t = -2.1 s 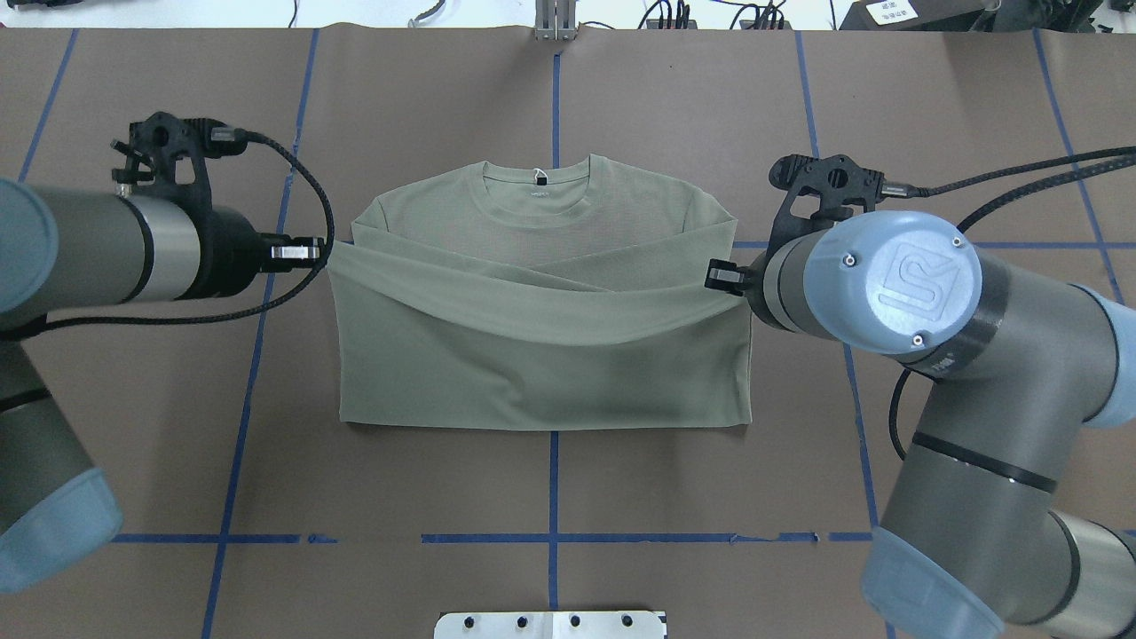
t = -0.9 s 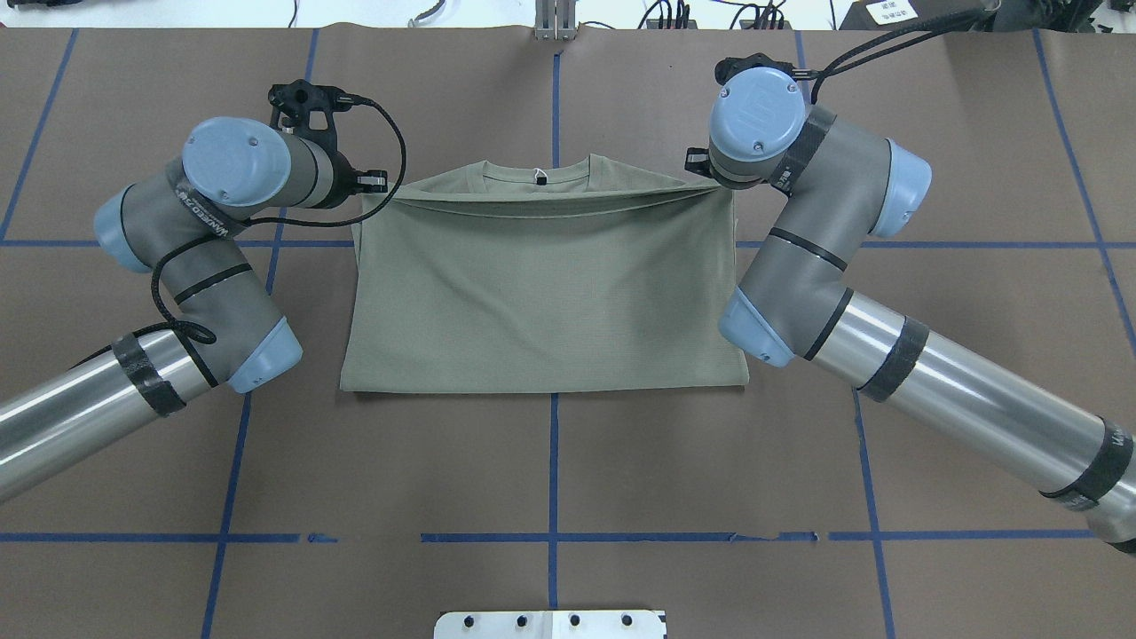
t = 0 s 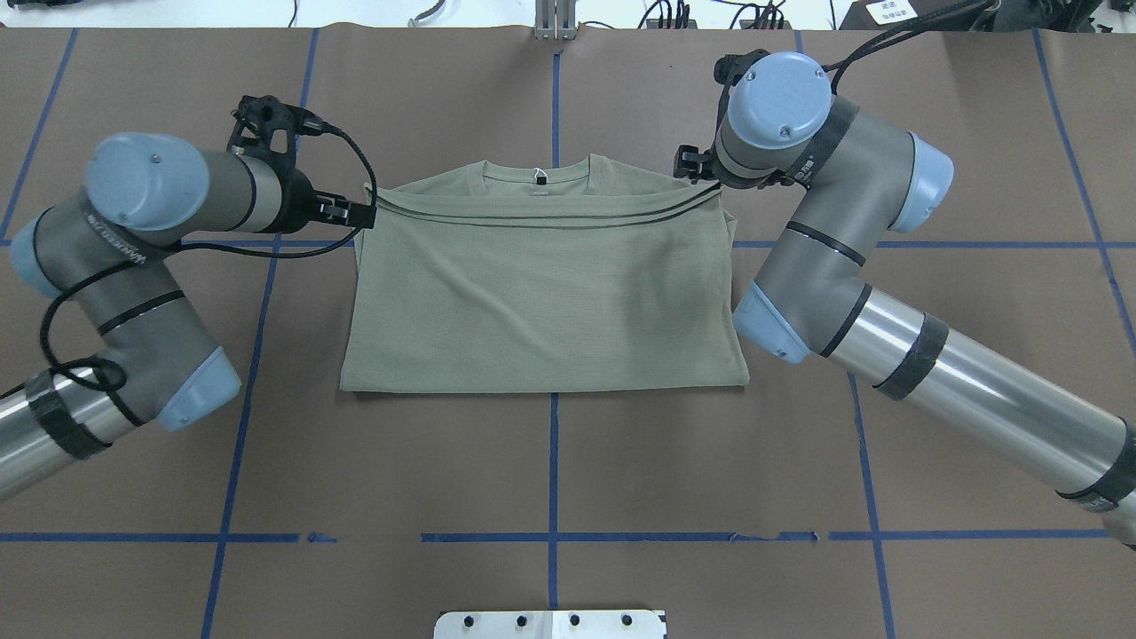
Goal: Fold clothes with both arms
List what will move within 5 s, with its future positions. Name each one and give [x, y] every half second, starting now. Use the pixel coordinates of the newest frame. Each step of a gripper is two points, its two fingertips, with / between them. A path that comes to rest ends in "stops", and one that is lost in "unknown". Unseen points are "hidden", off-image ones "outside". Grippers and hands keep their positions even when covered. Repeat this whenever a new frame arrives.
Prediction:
olive green shirt: [543, 280] [543, 280] [543, 280] [543, 280] [543, 280] [506, 256] [469, 231] [443, 215] stops
robot's left gripper: [318, 203]/[368, 216] [292, 297]/[347, 303] [332, 369]/[370, 366] [347, 385]/[376, 383] [349, 378]/[351, 378] [282, 277]/[284, 277] [288, 139]/[290, 139] [275, 92]/[286, 95] [275, 109]/[324, 125] [282, 125]/[337, 143] [282, 129]/[337, 147]
robot's right gripper: [698, 178]/[755, 182] [692, 176]/[757, 181] [690, 176]/[756, 181] [690, 176]/[756, 181] [690, 176]/[756, 181] [691, 177]/[757, 182] [685, 180]/[751, 185] [664, 197]/[730, 202] [590, 198]/[648, 216] [571, 233]/[614, 251] [574, 256]/[611, 271]

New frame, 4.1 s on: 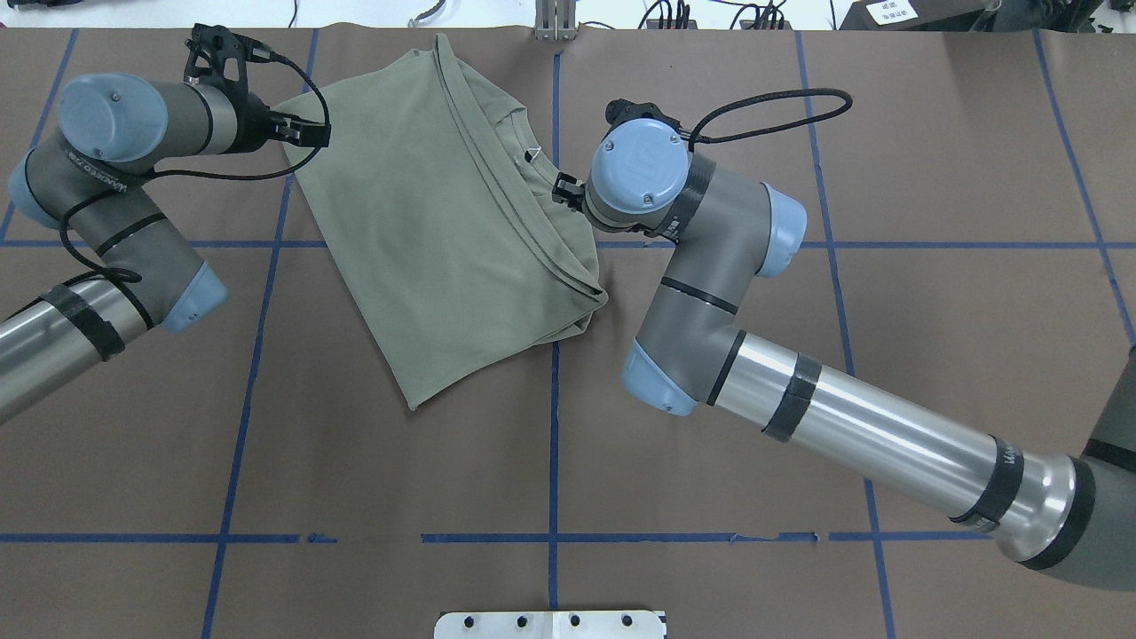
olive green shirt: [440, 213] [440, 213] [440, 213] [441, 214] [449, 218] [513, 289] [533, 307] stops
robot's left gripper: [274, 115]/[330, 132] [281, 127]/[336, 145] [282, 129]/[336, 147] [281, 130]/[336, 148] [282, 130]/[337, 148] [291, 133]/[345, 151] [298, 136]/[352, 155] [302, 141]/[356, 160] [304, 143]/[357, 162] stops
robot's right gripper: [577, 206]/[629, 225] [570, 242]/[613, 260] [576, 258]/[611, 272] [591, 264]/[593, 265] [609, 274]/[611, 275] [650, 377]/[652, 377] [648, 409]/[685, 419] [610, 425]/[681, 417] [611, 446]/[665, 425] [631, 447]/[655, 436] [648, 431]/[649, 430]

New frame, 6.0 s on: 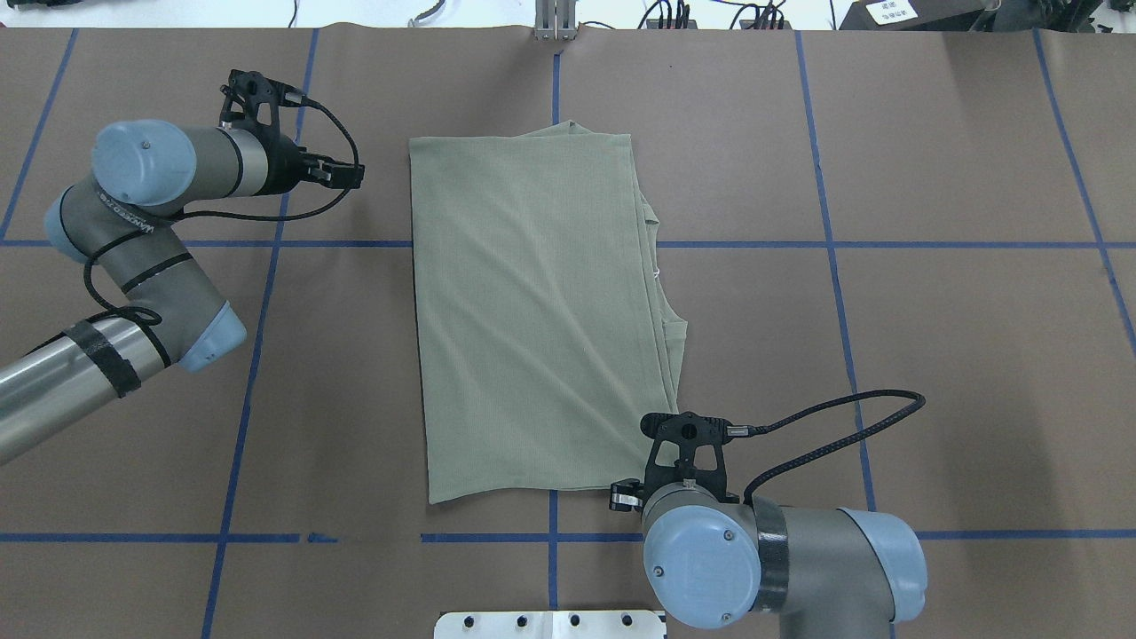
robot's left gripper: [310, 155]/[363, 172] [321, 170]/[373, 183] [322, 260]/[378, 264] [371, 419]/[425, 394] [413, 495]/[451, 468] [425, 512]/[463, 485] [432, 512]/[468, 486] [434, 512]/[470, 487] [446, 508]/[476, 486] [460, 485]/[461, 484] [445, 489]/[466, 476]
robot's right gripper: [653, 483]/[680, 486] [603, 446]/[674, 452] [630, 417]/[696, 431] [675, 380]/[736, 406] [678, 369]/[738, 397] stops

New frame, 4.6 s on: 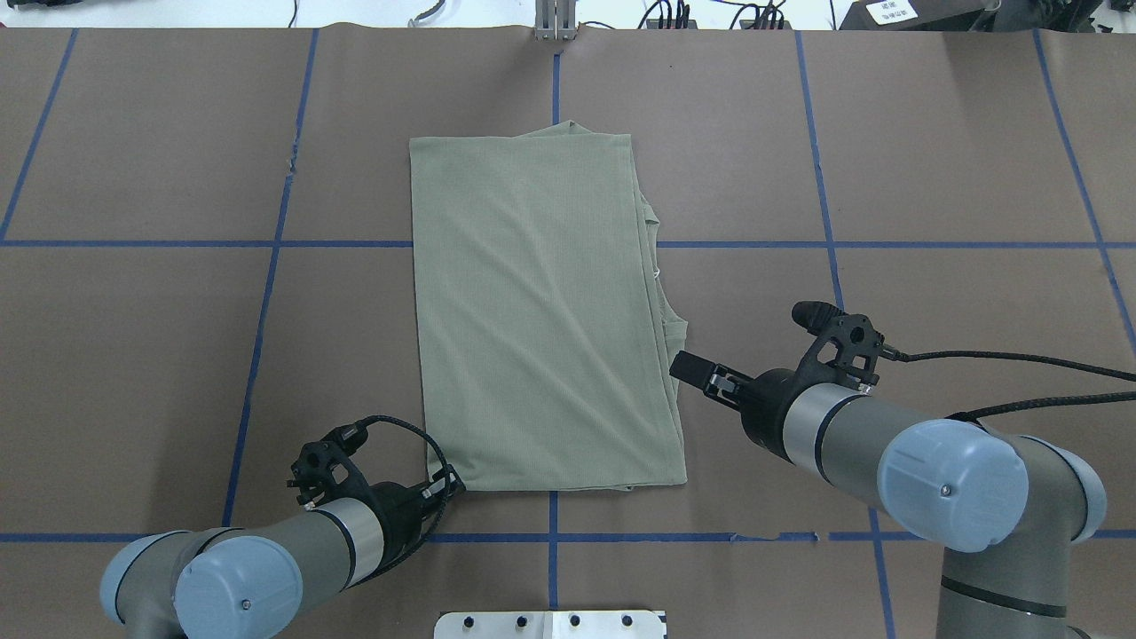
robot's left gripper: [460, 484]/[460, 483] [439, 491]/[466, 475] [420, 497]/[457, 477] [423, 501]/[458, 482] [430, 499]/[459, 483] [436, 498]/[461, 484] [449, 485]/[451, 484] [455, 476]/[457, 475] stops
robot's right gripper: [676, 364]/[736, 392] [676, 364]/[736, 392] [676, 364]/[736, 392] [674, 364]/[734, 392] [674, 364]/[734, 392] [674, 364]/[734, 392] [669, 364]/[727, 395] [651, 370]/[685, 398] [639, 400]/[678, 429] [634, 427]/[675, 455] [636, 430]/[676, 457]

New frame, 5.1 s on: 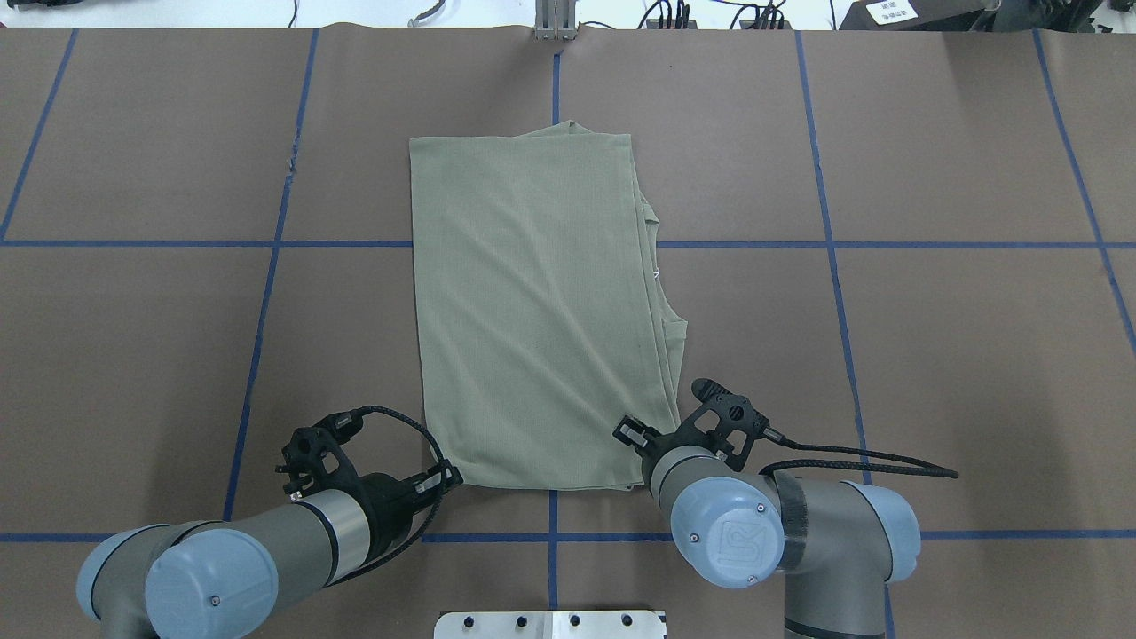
olive green shirt: [543, 312] [543, 312] [545, 322] [550, 350] [550, 350] [550, 327] [551, 312] [550, 305] stops
robot's left gripper: [456, 475]/[458, 474] [457, 476]/[458, 475] [458, 482]/[460, 481] [446, 506]/[448, 506] [458, 445]/[461, 444] [444, 326]/[446, 325] [430, 265]/[432, 265] [422, 220]/[424, 220] [419, 222]/[420, 222] [402, 215]/[442, 217] [380, 199]/[443, 208]
robot's right gripper: [635, 427]/[673, 453] [640, 425]/[646, 430] [643, 420]/[647, 423] [667, 429]/[672, 433] [654, 405]/[659, 409] [639, 324]/[643, 327] [621, 269]/[625, 272] [618, 237]/[621, 240] [614, 228]/[625, 235] [598, 206]/[638, 226] [562, 226]/[621, 251]

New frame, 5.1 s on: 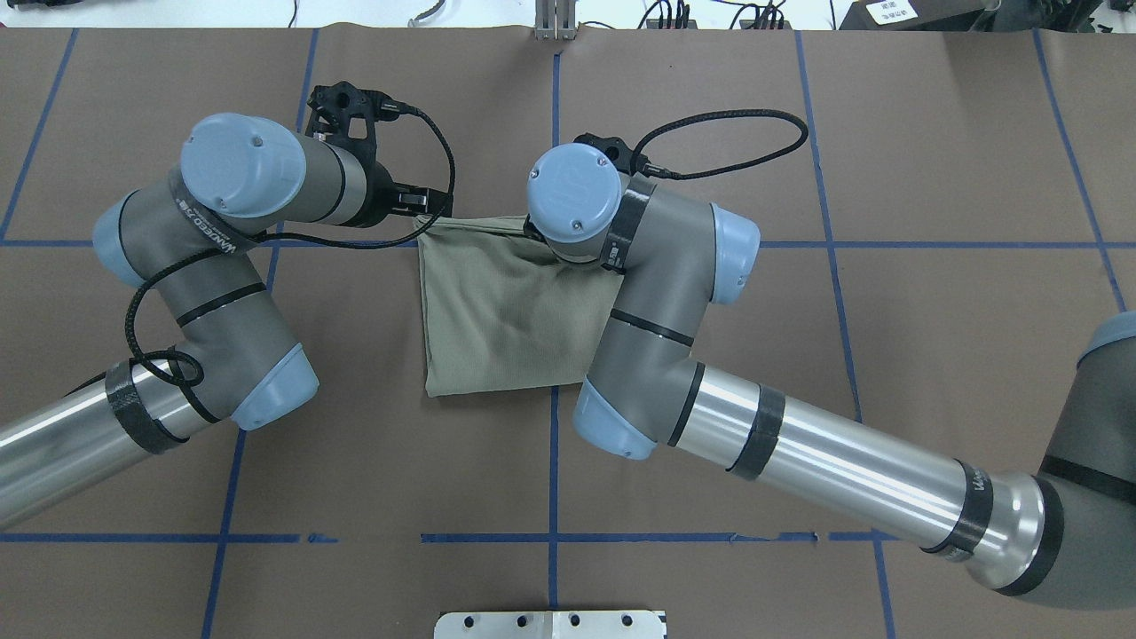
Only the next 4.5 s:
robot's left gripper: [380, 199]/[443, 208] [379, 200]/[442, 208] [379, 200]/[442, 208] [374, 200]/[437, 208] [232, 160]/[297, 189] outside/[36, 163] outside outside outside outside
robot's right gripper: [558, 243]/[617, 267] [573, 266]/[633, 282] [619, 205]/[677, 217] [615, 136]/[675, 150] [730, 129]/[801, 131] [1038, 161]/[1114, 142] outside outside stops

